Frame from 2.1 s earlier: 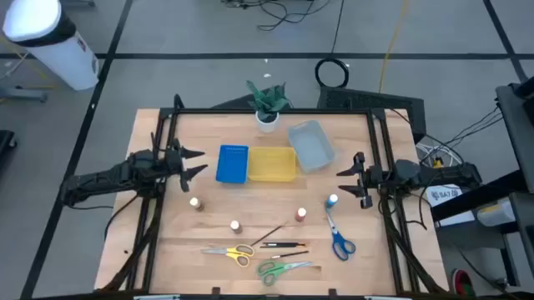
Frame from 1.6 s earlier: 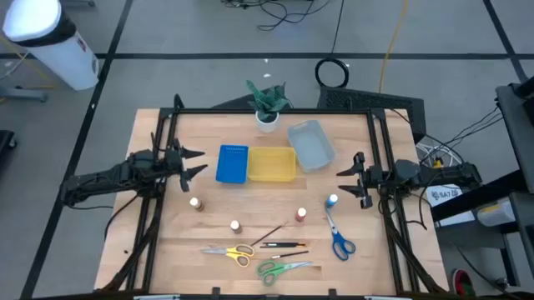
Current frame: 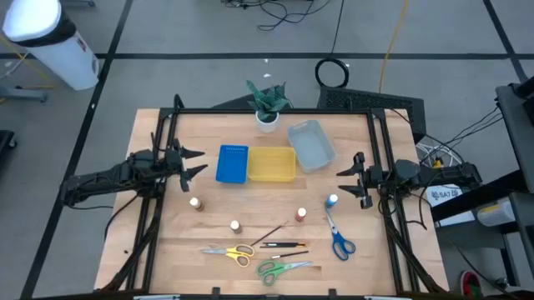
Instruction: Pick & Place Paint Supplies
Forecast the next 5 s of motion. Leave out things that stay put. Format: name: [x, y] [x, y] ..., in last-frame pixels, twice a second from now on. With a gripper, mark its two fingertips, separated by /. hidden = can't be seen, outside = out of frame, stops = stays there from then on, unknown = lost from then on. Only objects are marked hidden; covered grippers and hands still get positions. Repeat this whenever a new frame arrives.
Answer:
robot's right gripper: [337, 187]/[336, 176] [337, 187]/[336, 176] [337, 187]/[336, 177] [337, 187]/[336, 177] [337, 187]/[336, 177] [337, 187]/[336, 177] [339, 184]/[336, 177] [339, 179]/[336, 173] [349, 187]/[345, 177] [349, 200]/[341, 185] [318, 200]/[316, 183]

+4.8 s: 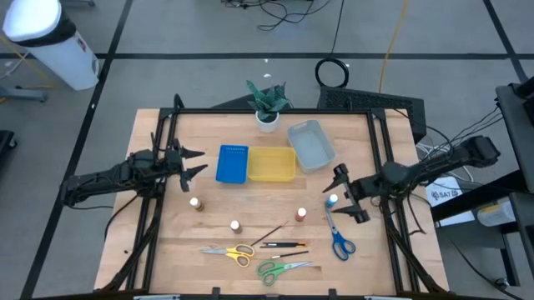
blue paint bottle with white cap: [331, 201] [331, 201] [331, 201] [331, 201] [331, 201] [331, 200] [330, 201] [329, 199] [328, 197] [312, 188] [298, 175]
robot's right gripper: [329, 209]/[322, 191] [327, 196]/[328, 180] [344, 198]/[347, 185] [338, 211]/[340, 201] [336, 209]/[337, 200] [332, 206]/[333, 197] [329, 207]/[330, 197] [327, 206]/[328, 196] [326, 203]/[327, 196] [305, 190]/[307, 183] [288, 179]/[289, 172]

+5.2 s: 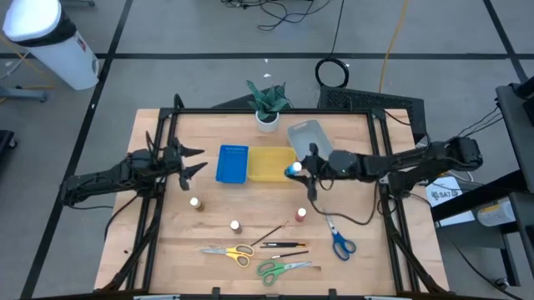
blue paint bottle with white cap: [293, 169] [286, 167] [285, 167] [287, 171] [287, 171] [287, 172] [287, 172] [287, 172] [287, 172] [279, 166] [265, 157]
robot's left gripper: [205, 151]/[207, 163] [210, 147]/[211, 159] [267, 152]/[268, 165] [287, 158]/[287, 170] [294, 165]/[293, 178] [291, 157]/[291, 170] [289, 160]/[290, 173] [290, 166]/[290, 173] [292, 163]/[292, 177] [292, 165]/[292, 172] [274, 146]/[276, 154]

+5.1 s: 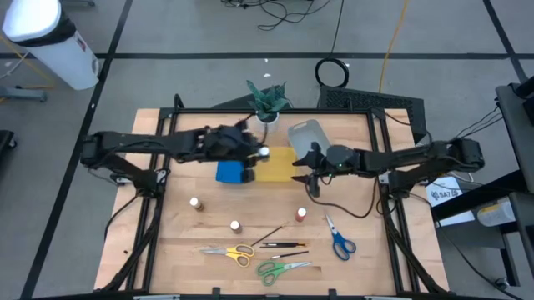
blue paint bottle with white cap: [262, 155] [243, 153] [228, 151] stops
robot's left gripper: [266, 145]/[268, 153] [232, 138]/[236, 143] [227, 144]/[231, 148] [226, 143]/[230, 147] [226, 144]/[232, 151] [225, 137]/[235, 148] [234, 140]/[241, 152] stops
robot's right gripper: [291, 177]/[292, 165] [295, 175]/[296, 163] [295, 175]/[296, 163] [295, 174]/[295, 162] [295, 174]/[295, 162] [297, 178]/[297, 167] [304, 210]/[298, 198] [299, 204]/[298, 187] [315, 213]/[315, 197] [303, 223]/[302, 208] [298, 225]/[296, 211]

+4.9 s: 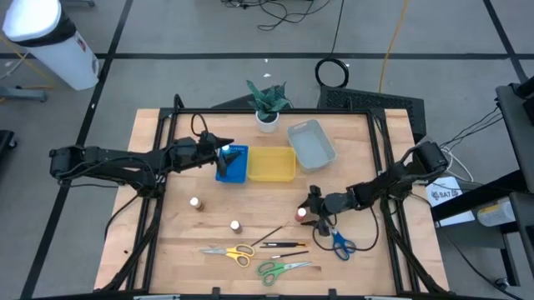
red paint bottle with white cap: [300, 215] [300, 215] [294, 200] [285, 182] [281, 178] [281, 178] [281, 178] [279, 175] [266, 160] [249, 148] [242, 147]
robot's left gripper: [234, 140]/[241, 152] [234, 140]/[241, 152] [239, 136]/[244, 148] [266, 150]/[270, 165] [278, 160]/[280, 175] [281, 167]/[282, 182] [282, 166]/[284, 182] [284, 170]/[284, 176] [268, 152]/[270, 159] [248, 138]/[251, 143] [239, 139]/[242, 144]
robot's right gripper: [298, 224]/[296, 209] [297, 224]/[294, 216] [291, 206]/[290, 199] [277, 182]/[278, 176] [277, 184]/[277, 177] [276, 184]/[277, 177] [276, 184]/[277, 177] [276, 184]/[276, 177] [284, 184]/[285, 173] stops

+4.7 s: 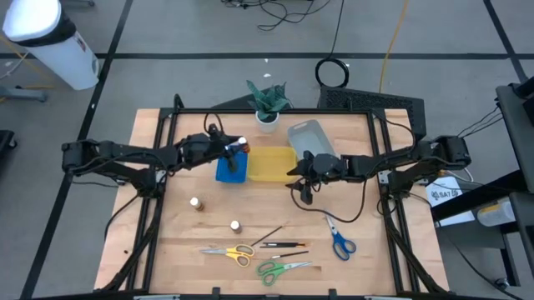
robot's left gripper: [243, 138]/[246, 143] [238, 141]/[242, 145] [239, 145]/[243, 149] [241, 146]/[244, 150] [239, 146]/[244, 152] [242, 142]/[249, 151] [245, 154]/[249, 166] [196, 184]/[202, 195] [185, 193]/[193, 202] [186, 193]/[195, 202] [189, 194]/[198, 202]

